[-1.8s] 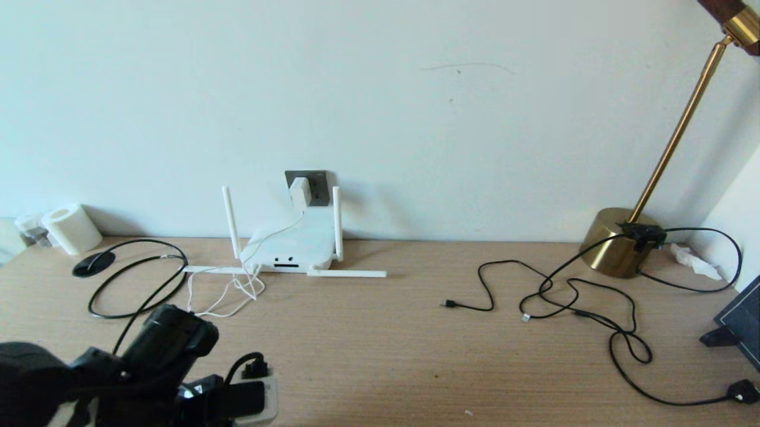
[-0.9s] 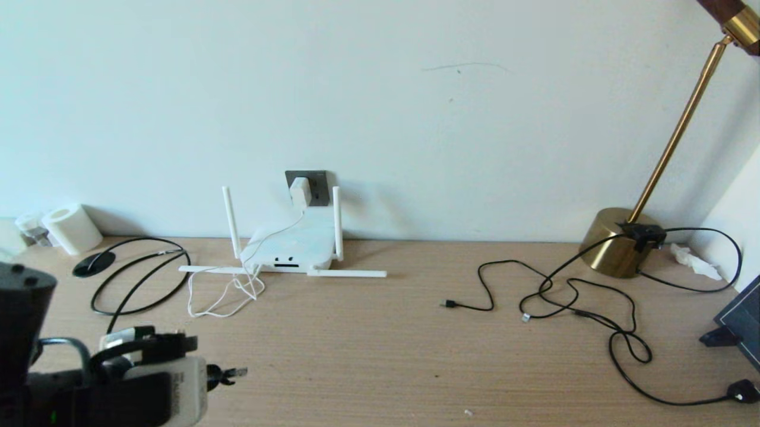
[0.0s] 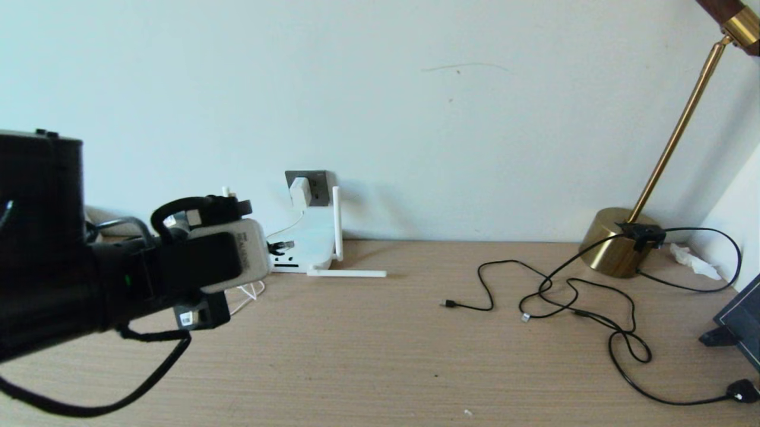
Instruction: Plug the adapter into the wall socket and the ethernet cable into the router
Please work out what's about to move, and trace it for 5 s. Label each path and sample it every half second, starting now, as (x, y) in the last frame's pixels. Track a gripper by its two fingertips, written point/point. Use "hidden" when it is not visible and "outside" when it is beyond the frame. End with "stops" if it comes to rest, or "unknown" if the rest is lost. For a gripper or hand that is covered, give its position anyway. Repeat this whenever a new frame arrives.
black ethernet cable: (154, 261) (165, 256) (175, 256) (188, 256) (194, 253) (200, 249) (205, 250) (208, 251) (213, 252) stops
robot's left gripper: (257, 240)/(258, 244) (267, 221)/(268, 224) (295, 211)/(296, 214) (330, 211)/(331, 215) (360, 188)/(361, 191) (360, 187)/(361, 190) (368, 189)/(369, 192) (379, 191)/(379, 195) (386, 194)/(387, 198) stops
robot's right gripper: outside (611, 277)/(612, 276) (450, 231)/(451, 231) (427, 228)/(434, 228) (414, 189)/(444, 191) (406, 188)/(446, 189) (402, 189)/(445, 189) (399, 188)/(443, 188) (399, 190)/(443, 189) (396, 195)/(435, 193) (414, 197)/(417, 197)

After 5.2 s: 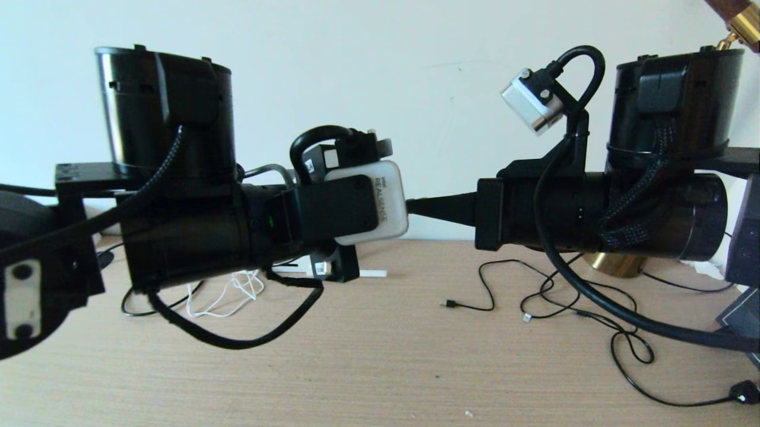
black ethernet cable: (216, 255) (220, 254) (223, 252) (228, 251) (237, 248) (245, 246) (250, 246) stops
robot's left gripper: (392, 199)/(393, 203) (391, 183)/(397, 219) (378, 167)/(393, 239) (383, 123)/(405, 212) (394, 128)/(411, 220) (443, 114)/(453, 209) (462, 123)/(468, 217) (476, 124)/(480, 222) (479, 151)/(481, 203) (488, 177)/(488, 180) (486, 161)/(487, 186)
robot's right gripper: (414, 199)/(418, 199) (414, 205)/(418, 205) (427, 184)/(430, 186) (447, 170)/(449, 176) (489, 146)/(488, 154) (480, 157)/(479, 165) (494, 156)/(493, 163) (496, 155)/(496, 162) (500, 155)/(499, 162) stops

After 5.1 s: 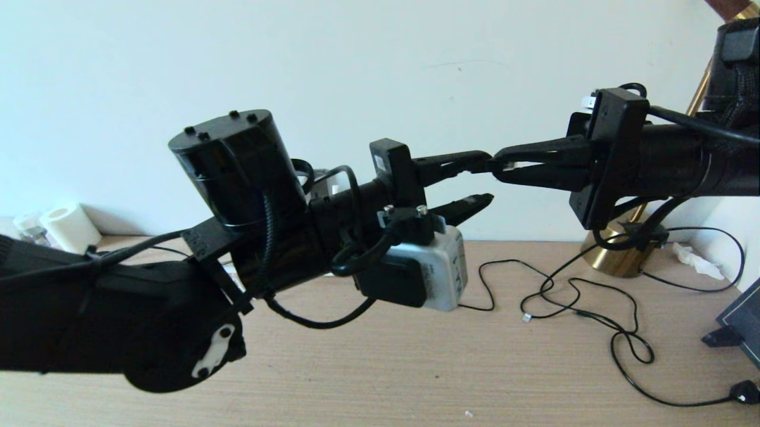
black ethernet cable: (253, 244) (254, 245) (255, 246) (255, 247) (253, 246) (214, 255) (179, 272) (175, 287) (167, 298) (163, 306) (166, 311)
robot's left gripper: (485, 156)/(487, 191) (483, 131)/(488, 209) (482, 141)/(485, 200) (483, 169)/(484, 174) (482, 169)/(483, 174) (372, 151)/(375, 155) (263, 188)/(267, 190) (249, 233)/(253, 233) (239, 262)/(243, 262) (231, 287)/(235, 287) (252, 300)/(255, 300)
robot's right gripper: (503, 155)/(502, 163) (503, 164)/(502, 171) (508, 163)/(507, 171) (505, 164)/(504, 172) (506, 139)/(500, 195) (539, 153)/(539, 217) (608, 285)/(677, 273) (744, 358)/outside outside outside outside

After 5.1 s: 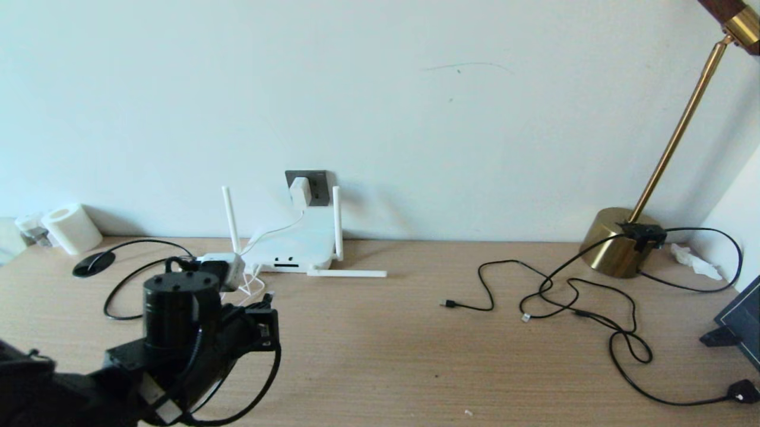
black ethernet cable: (167, 312) (175, 309) (176, 310) (176, 308) (177, 307) (178, 306) (179, 304) stops
robot's left gripper: (256, 301)/(259, 301) (279, 289)/(282, 289) (280, 294)/(282, 294) (279, 293)/(282, 293) (282, 294)/(284, 294) (282, 291)/(285, 291) (281, 287)/(283, 287) (283, 284)/(285, 284) stops

